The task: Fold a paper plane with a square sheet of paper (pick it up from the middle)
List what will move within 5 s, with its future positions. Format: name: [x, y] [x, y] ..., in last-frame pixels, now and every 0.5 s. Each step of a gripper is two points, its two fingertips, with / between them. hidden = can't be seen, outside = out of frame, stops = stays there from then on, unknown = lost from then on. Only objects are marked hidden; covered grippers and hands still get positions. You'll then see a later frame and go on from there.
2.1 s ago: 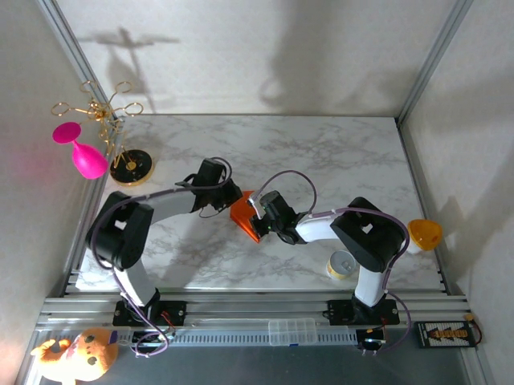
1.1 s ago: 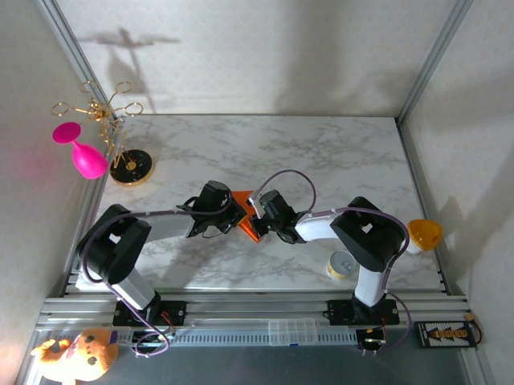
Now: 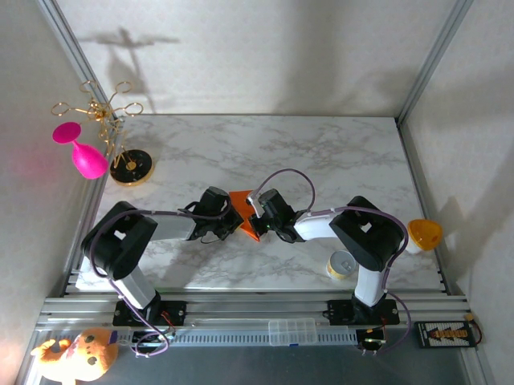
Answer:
robot's left gripper: [242, 222]/[242, 222] [242, 222]/[242, 222] [242, 222]/[242, 222] [243, 221]/[243, 221] [243, 221]/[243, 221] [243, 221]/[243, 221] [243, 215]/[244, 214] [239, 212]/[240, 211] [235, 215]/[237, 214] [237, 209]/[238, 208] [237, 217]/[238, 217]
robot's right gripper: [251, 219]/[251, 219] [251, 218]/[251, 218] [254, 208]/[258, 207] [244, 229]/[244, 229] [247, 231]/[247, 231] stops

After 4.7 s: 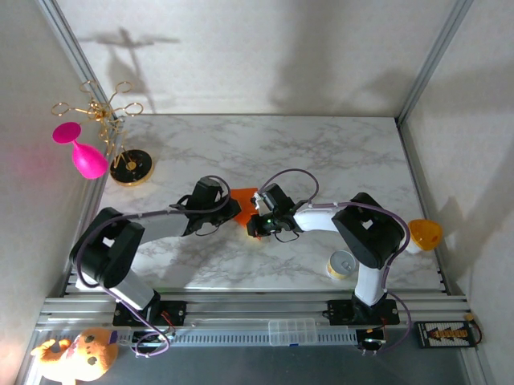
robot's left gripper: [238, 209]/[239, 209] [238, 217]/[238, 216] [238, 216]/[238, 216] [239, 214]/[239, 214] [239, 213]/[239, 213] [239, 212]/[239, 212] [239, 211]/[239, 211] [240, 211]/[240, 211] [239, 209]/[242, 208] [248, 217]/[249, 217] [246, 216]/[247, 216]
robot's right gripper: [248, 232]/[249, 232] [248, 232]/[249, 232] [248, 232]/[248, 232] [243, 225]/[243, 225] [245, 224]/[246, 224] [251, 228]/[252, 228] [262, 235]/[262, 235] [254, 224]/[254, 224] stops

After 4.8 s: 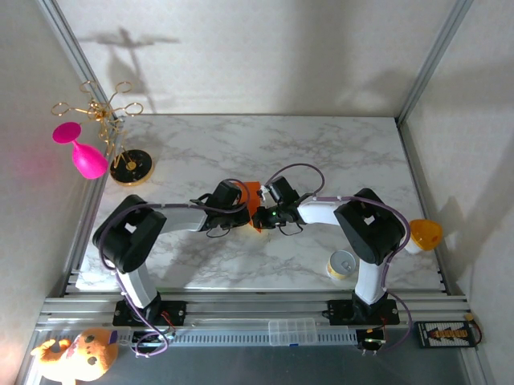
robot's left gripper: [247, 218]/[247, 217] [241, 211]/[242, 211] [225, 198]/[226, 198] [212, 187]/[217, 183] [219, 207]/[227, 198] [230, 210]/[235, 205] [234, 210]/[238, 205] [236, 210]/[239, 207] [240, 205]/[242, 202] stops
robot's right gripper: [254, 225]/[254, 225] [254, 224]/[255, 224] [254, 223]/[255, 223] [249, 208]/[255, 207] [248, 205]/[252, 205] [253, 210]/[257, 210] [253, 210]/[257, 210] [253, 210]/[257, 210] [254, 210]/[257, 210] [252, 210]/[257, 210] [253, 207]/[260, 207]

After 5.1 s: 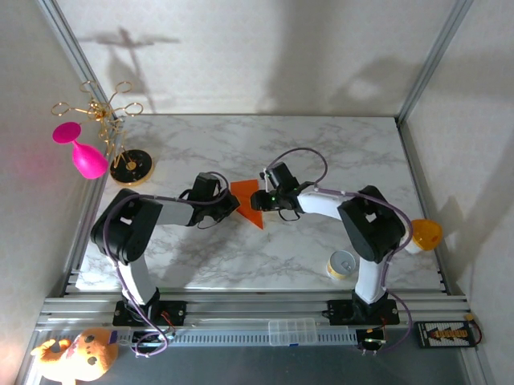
robot's right gripper: [253, 203]/[263, 203] [258, 209]/[269, 203] [248, 221]/[257, 212] [248, 217]/[251, 213] [250, 219]/[251, 217] [249, 220]/[252, 216] [244, 216]/[250, 210] [249, 218]/[253, 214] stops

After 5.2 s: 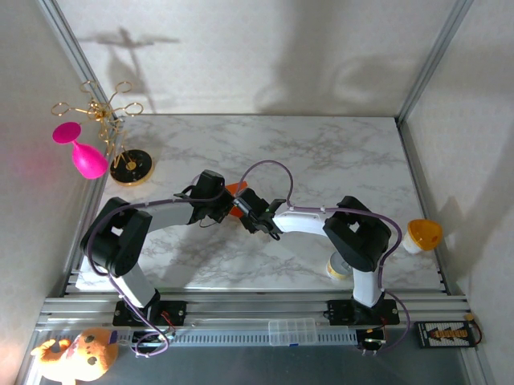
robot's left gripper: [234, 204]/[234, 204] [233, 204]/[234, 203] [233, 203]/[233, 203] [233, 203]/[233, 203] [227, 203]/[230, 198] [217, 200]/[219, 196] [233, 208]/[235, 205] [234, 213]/[238, 208] stops

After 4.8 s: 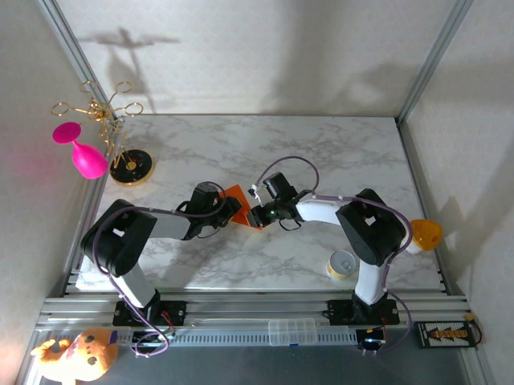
robot's left gripper: [235, 214]/[241, 207] [234, 214]/[240, 206] [235, 213]/[241, 206] [235, 213]/[241, 206] [235, 213]/[241, 206] [235, 213]/[241, 206] [235, 213]/[241, 206] [233, 211]/[240, 202] [228, 210]/[230, 207] [234, 209]/[235, 208] [237, 207]/[238, 206]

